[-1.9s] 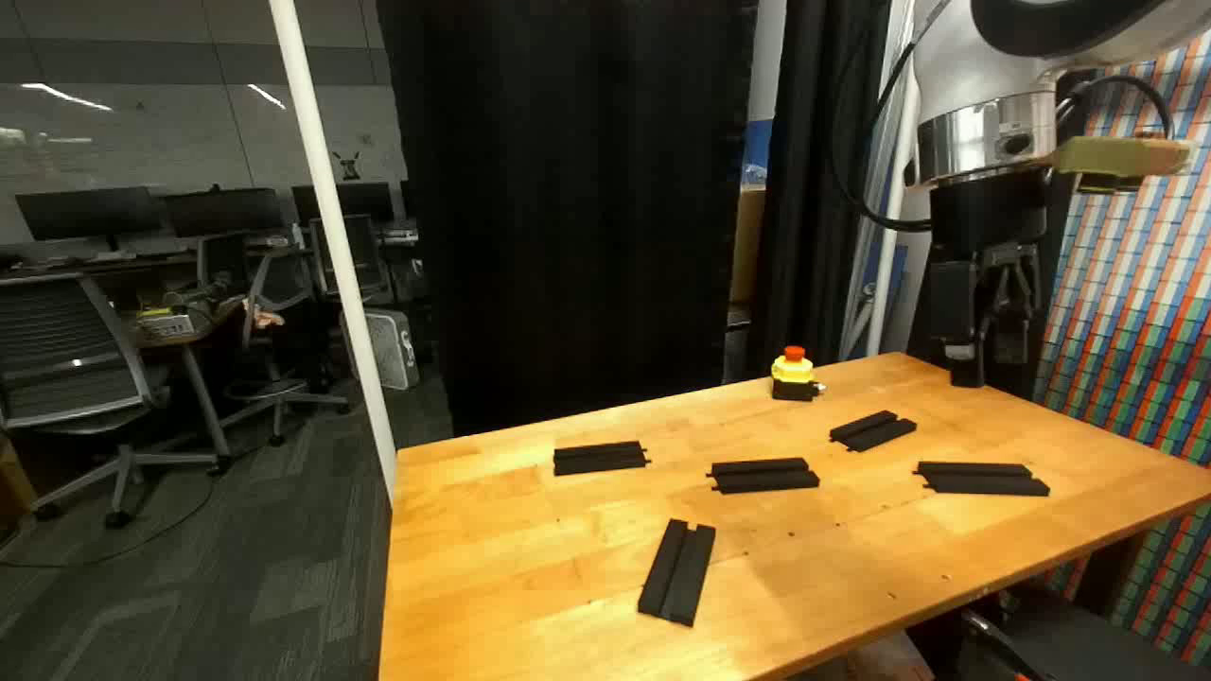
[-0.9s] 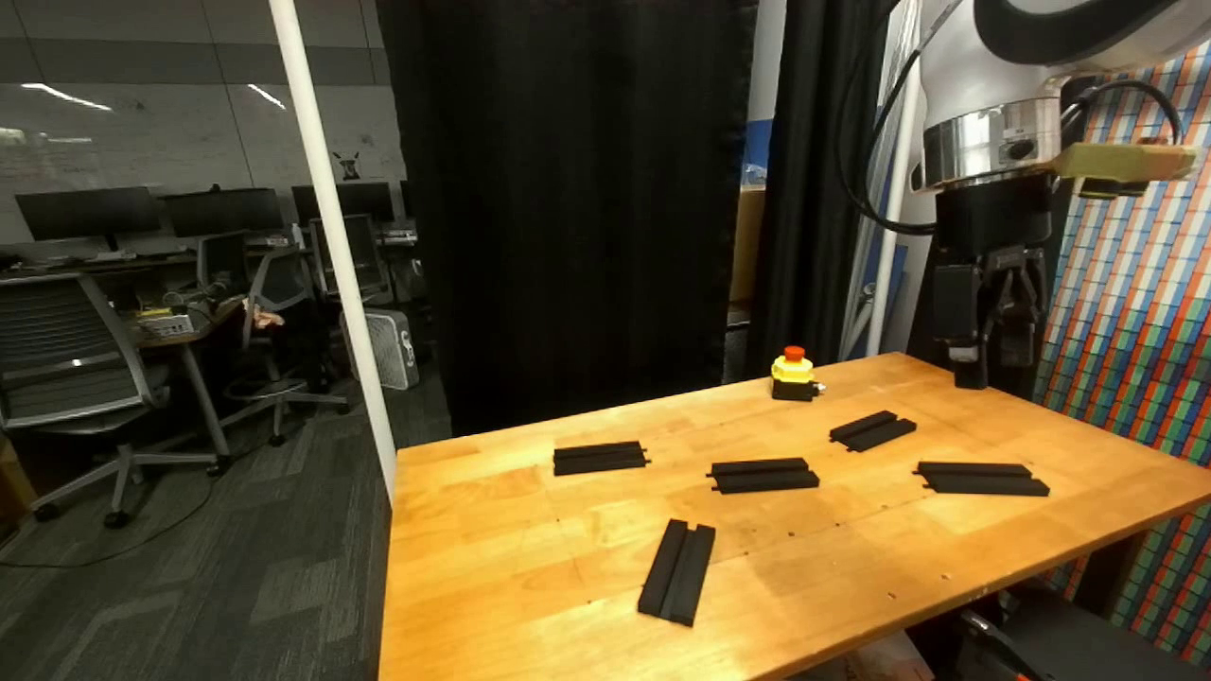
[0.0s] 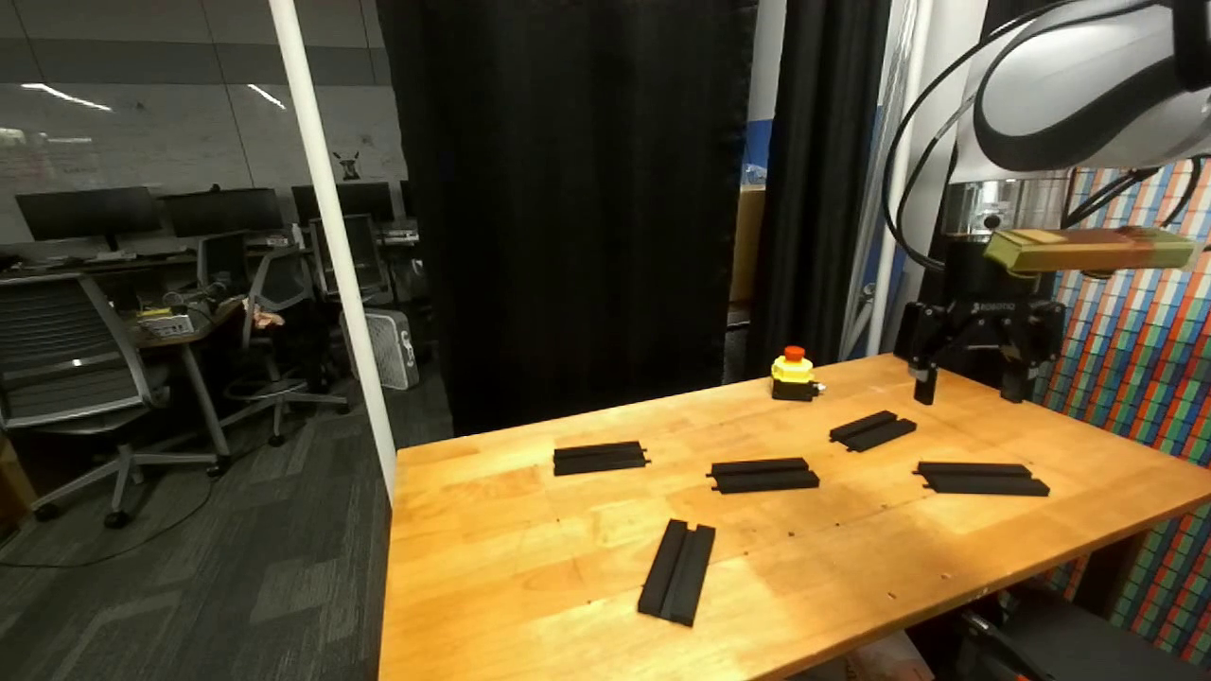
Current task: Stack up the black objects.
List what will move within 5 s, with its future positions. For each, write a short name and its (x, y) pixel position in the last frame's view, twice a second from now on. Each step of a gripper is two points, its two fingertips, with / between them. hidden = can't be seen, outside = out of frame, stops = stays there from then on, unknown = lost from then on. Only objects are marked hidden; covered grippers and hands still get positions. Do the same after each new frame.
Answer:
gripper: (1009, 398)/(928, 401) (987, 432)/(900, 417) (959, 448)/(881, 419) (971, 449)/(908, 413) (951, 460)/(912, 420) (965, 467)/(948, 428) (981, 479)/(960, 442) (976, 455)/(951, 422) (987, 473)/(959, 444) (982, 498)/(955, 468) (976, 493)/(953, 469)

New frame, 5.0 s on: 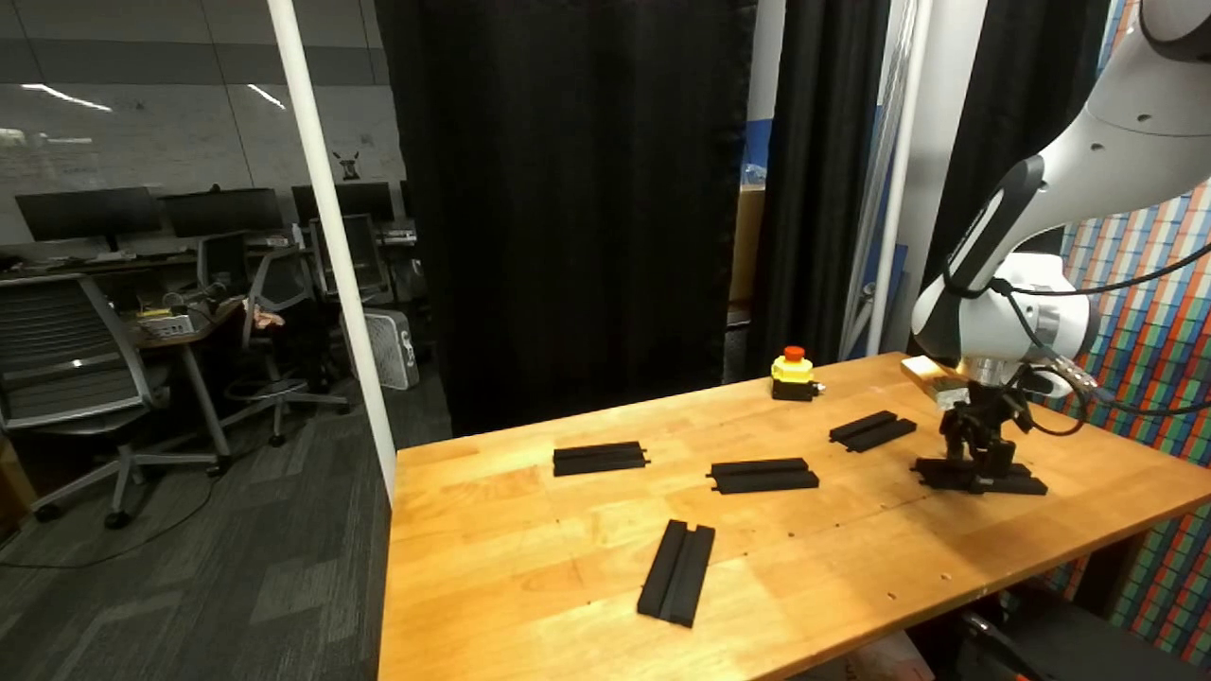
black track piece: (978, 477) (961, 453) (928, 408) (893, 398) (880, 412) (876, 418) stops
gripper: (976, 493)/(953, 469) (962, 473)/(939, 451) (931, 421)/(905, 401) (901, 412)/(871, 393) (897, 430)/(864, 413) (893, 432)/(859, 416) (890, 434)/(856, 417) (888, 433)/(856, 417) (887, 434)/(855, 417) (892, 442)/(850, 421) (892, 450)/(848, 429)

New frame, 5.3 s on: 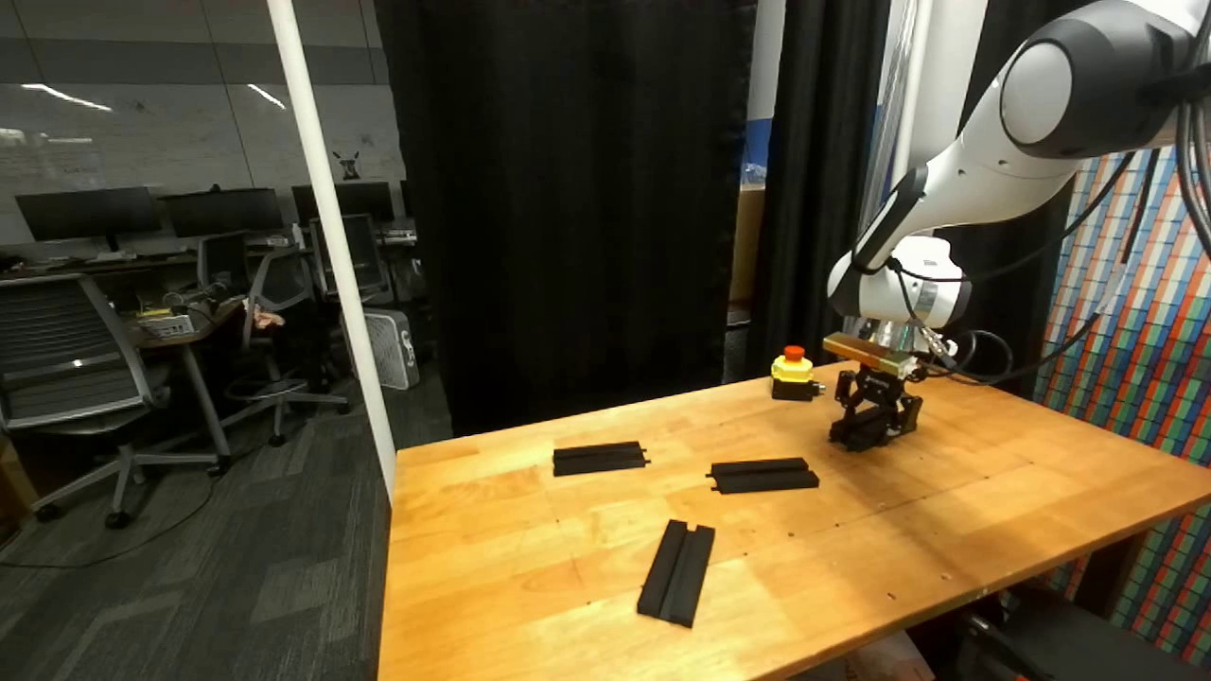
black track piece: (872, 422) (849, 423) (826, 424) (800, 431) (768, 450) (770, 460) (771, 460) (769, 457) stops
black track piece: (872, 431) (850, 432) (828, 433) (802, 440) (768, 459) (770, 469) (771, 469) (769, 467) stops
gripper: (884, 445)/(849, 429) (876, 445)/(845, 430) (837, 447)/(805, 432) (807, 452)/(776, 436) (768, 472)/(742, 450) (765, 484)/(745, 459) (765, 484)/(746, 459) (763, 481)/(745, 456) (758, 477)/(742, 453) (756, 483)/(736, 455) (766, 478)/(736, 450)

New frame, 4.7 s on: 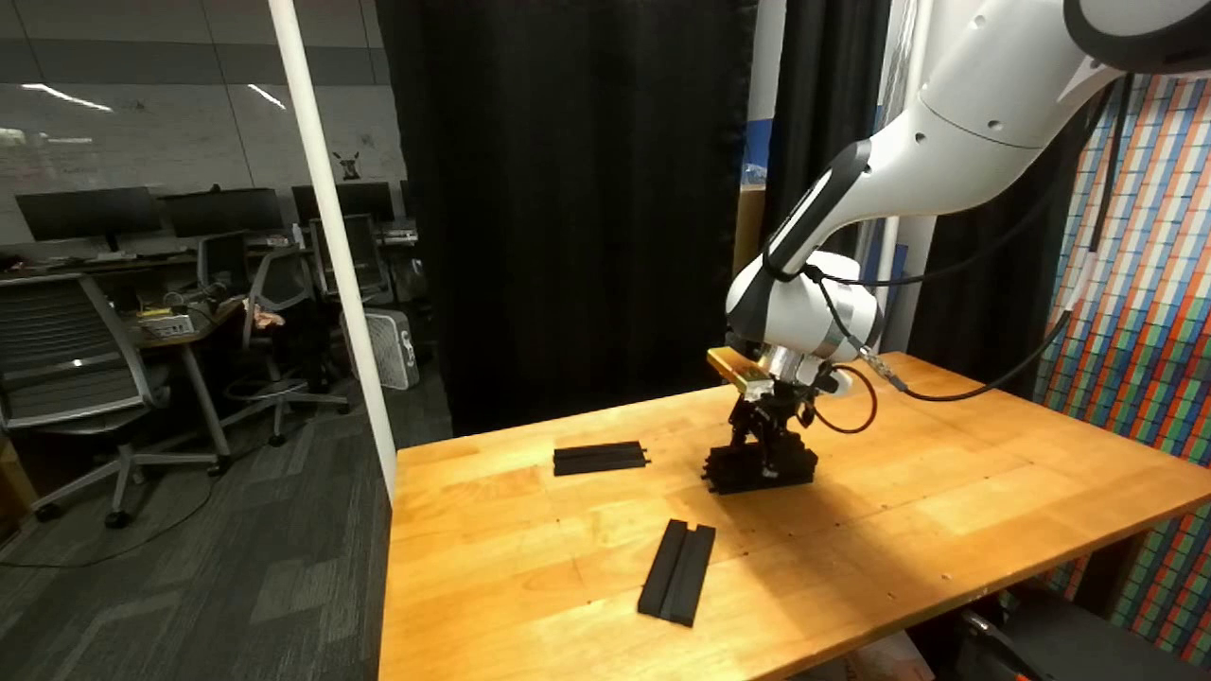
gripper: (760, 487)/(734, 457) (767, 456)/(732, 430) (728, 418)/(692, 391) (684, 424)/(654, 398) (633, 442)/(611, 416) (587, 463)/(572, 437) (571, 473)/(562, 446) (575, 470)/(570, 441) (587, 461)/(581, 432) (604, 467)/(598, 439) (613, 467)/(608, 448)

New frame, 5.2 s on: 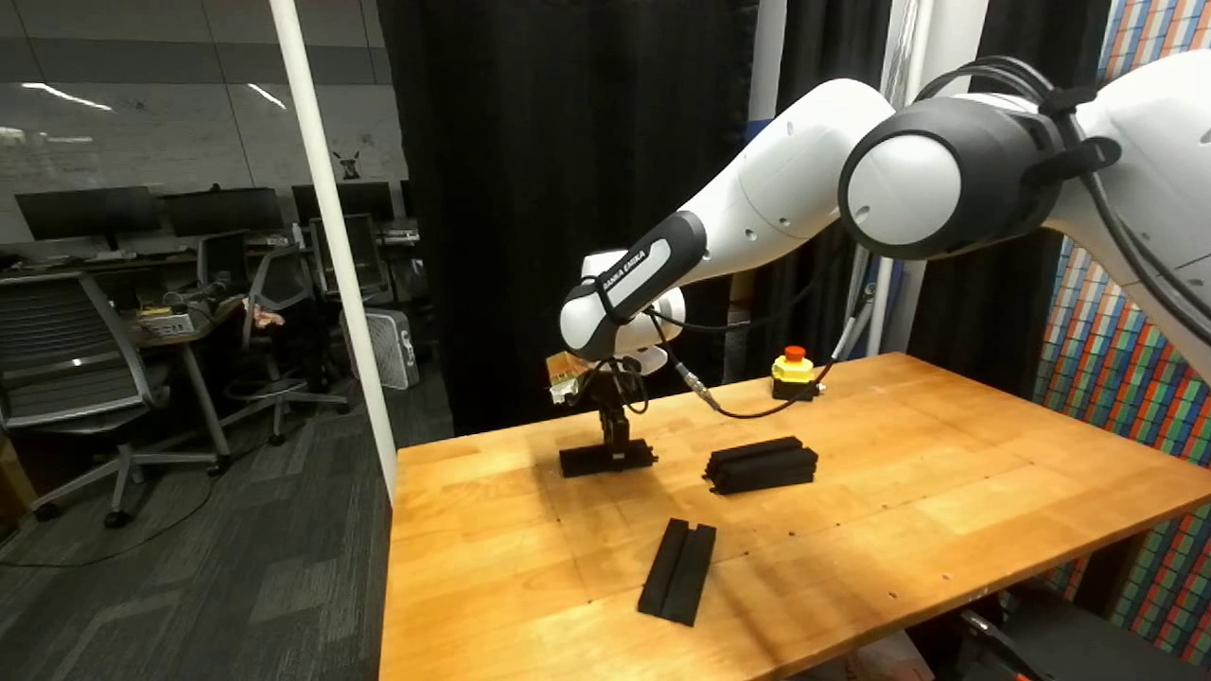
black track piece: (607, 458) (659, 435) (716, 426) (747, 433) (759, 441) (761, 440) (755, 438) (750, 441) (753, 445) stops
gripper: (619, 467)/(611, 449) (675, 443)/(659, 428) (741, 431)/(715, 418) (771, 443)/(743, 427) (783, 453)/(755, 435) (784, 453)/(757, 433) (775, 450)/(750, 429) (771, 457)/(748, 435) (777, 463)/(753, 442) stops

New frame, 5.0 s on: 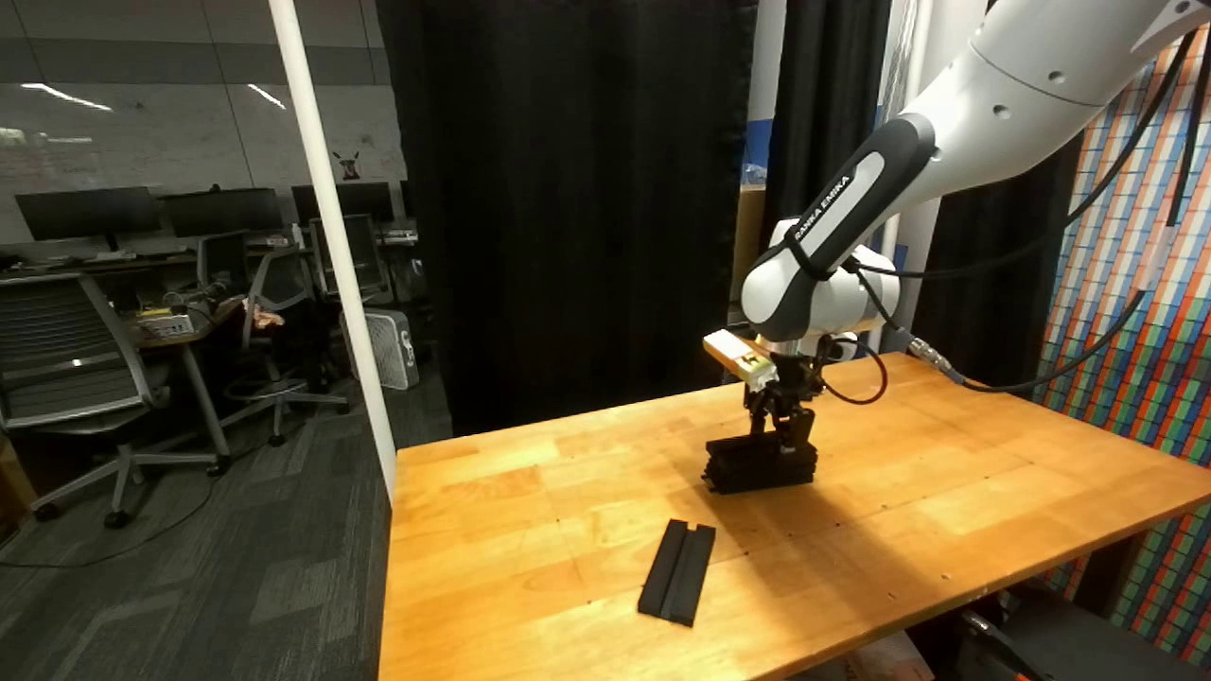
gripper: (780, 461)/(757, 440) (786, 457)/(764, 436) (783, 454)/(760, 433) (782, 458)/(759, 438) (784, 460)/(760, 440) (788, 458)/(752, 432) (765, 441)/(716, 419) (715, 483)/(650, 466) (717, 550)/(644, 546) (723, 568)/(651, 567) (706, 566)/(636, 559)

